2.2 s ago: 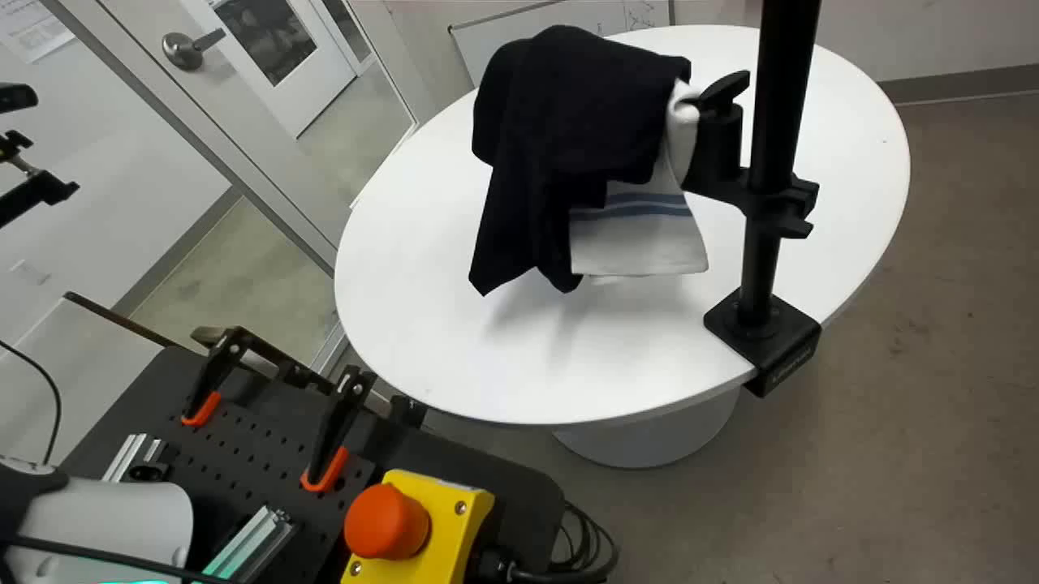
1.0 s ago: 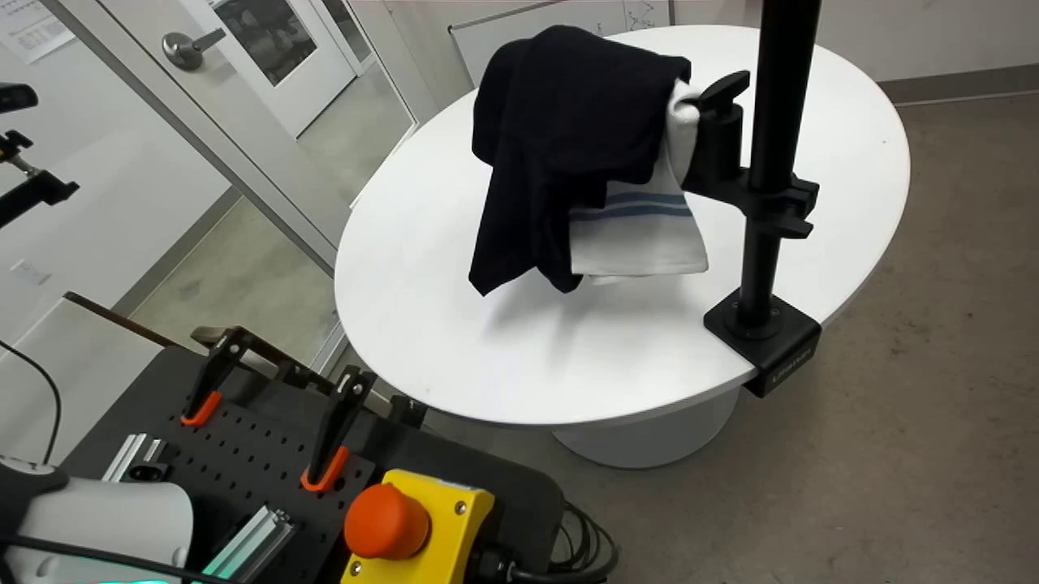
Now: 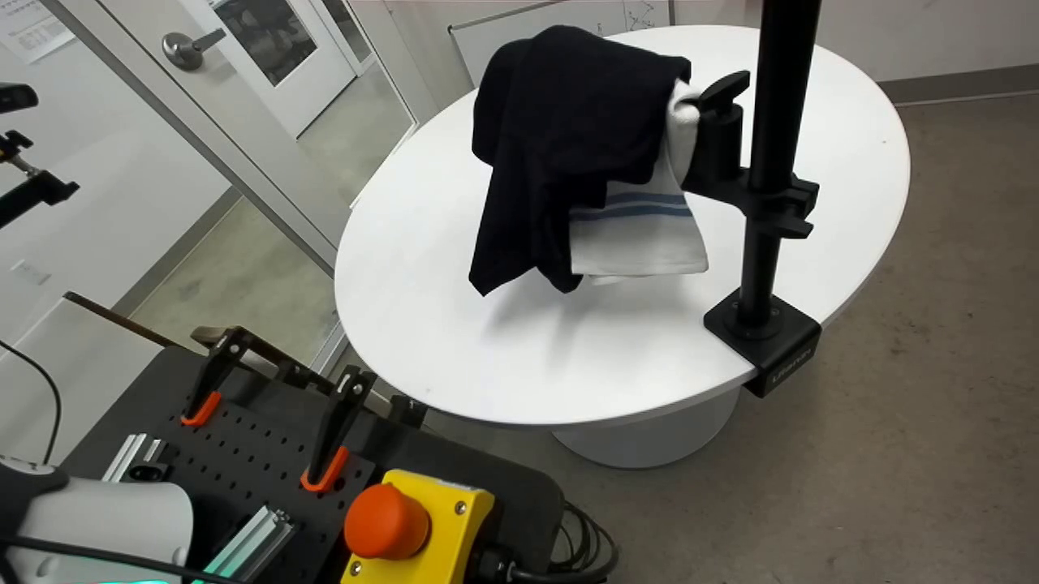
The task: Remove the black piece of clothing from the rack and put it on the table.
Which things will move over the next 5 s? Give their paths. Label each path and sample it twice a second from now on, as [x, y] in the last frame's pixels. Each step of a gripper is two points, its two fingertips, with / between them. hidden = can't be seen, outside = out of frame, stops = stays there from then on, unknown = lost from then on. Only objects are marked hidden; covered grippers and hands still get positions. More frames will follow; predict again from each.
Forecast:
black robot gripper: outside outside outside outside outside outside outside outside [495, 11]/[537, 11] [501, 36]/[545, 37] [510, 45]/[542, 47]

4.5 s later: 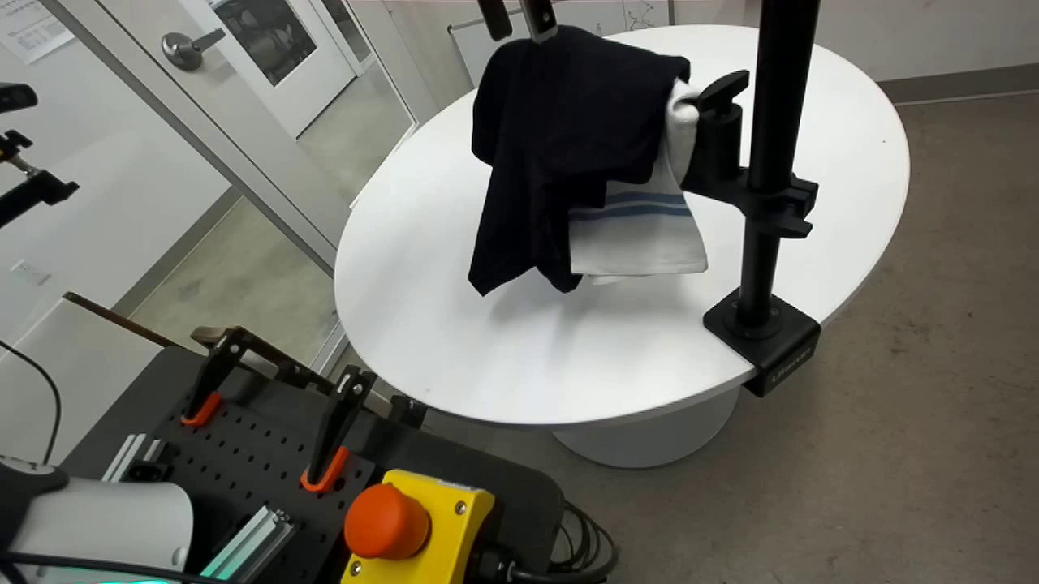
black shirt: [562, 140] [563, 140] [564, 141] [562, 137] [544, 102] [509, 32] [417, 7] [275, 27] [182, 79] [224, 130] [300, 156]
black robot gripper: [502, 37]/[545, 39] [511, 46]/[541, 48] [520, 55]/[537, 56] [525, 54]/[532, 56] [516, 26]/[523, 28] outside outside outside outside outside [203, 41]/[210, 41]

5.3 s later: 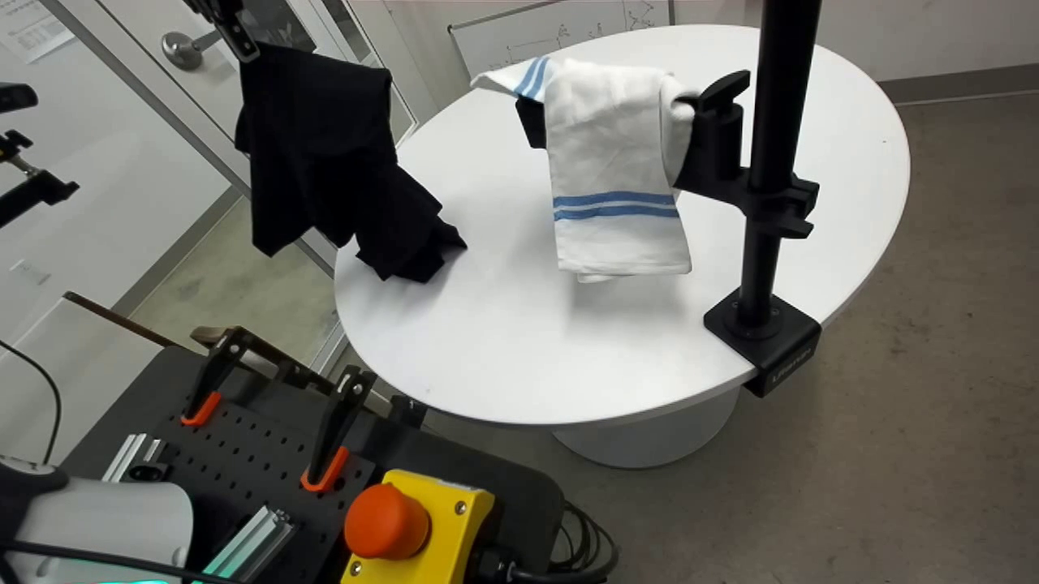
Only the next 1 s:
black shirt: [334, 164] [397, 235] [404, 254]
black robot gripper: [247, 57]/[253, 58] [262, 67]/[278, 68] [259, 52]/[292, 63]

